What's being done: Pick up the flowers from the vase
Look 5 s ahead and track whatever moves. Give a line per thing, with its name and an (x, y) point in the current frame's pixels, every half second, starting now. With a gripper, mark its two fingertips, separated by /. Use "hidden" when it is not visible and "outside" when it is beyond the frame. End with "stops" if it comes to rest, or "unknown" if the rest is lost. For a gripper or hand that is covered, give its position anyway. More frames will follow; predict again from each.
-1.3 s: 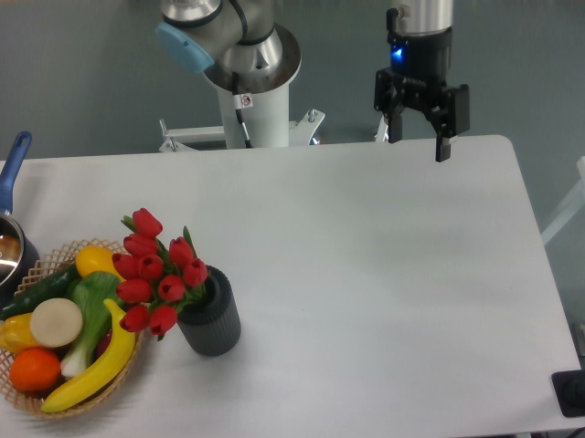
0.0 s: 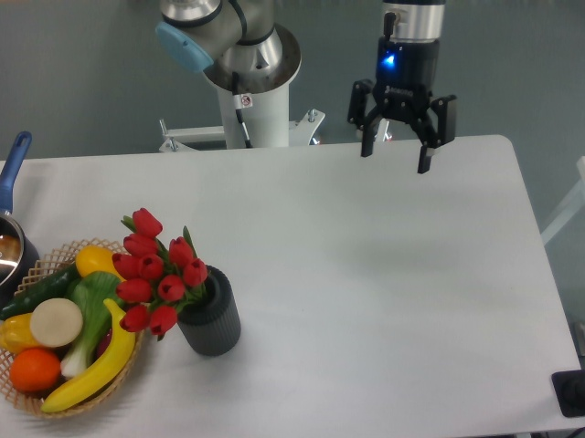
gripper: (419, 172)/(366, 157) (392, 186)/(333, 168) (331, 213)/(281, 188) (289, 236)/(246, 205) (251, 261)/(213, 225) (236, 278)/(197, 240) (221, 285)/(181, 246) (217, 298)/(180, 257) (206, 307)/(173, 264) (199, 305)/(166, 261) (188, 301)/(168, 275)

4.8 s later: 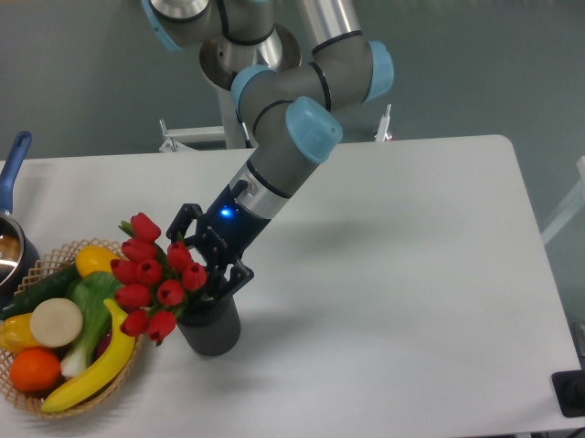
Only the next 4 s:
red tulip bouquet: (163, 281) (160, 284) (161, 280) (167, 265) (173, 247) (184, 227) (205, 209) (230, 193) (253, 185)
gripper: (192, 303)/(167, 270) (187, 300)/(170, 277) (186, 297)/(169, 274) (190, 284)/(170, 261) (187, 271)/(166, 247) (196, 257)/(172, 231) (212, 244)/(185, 216) (242, 232)/(211, 203) (271, 228)/(238, 199)

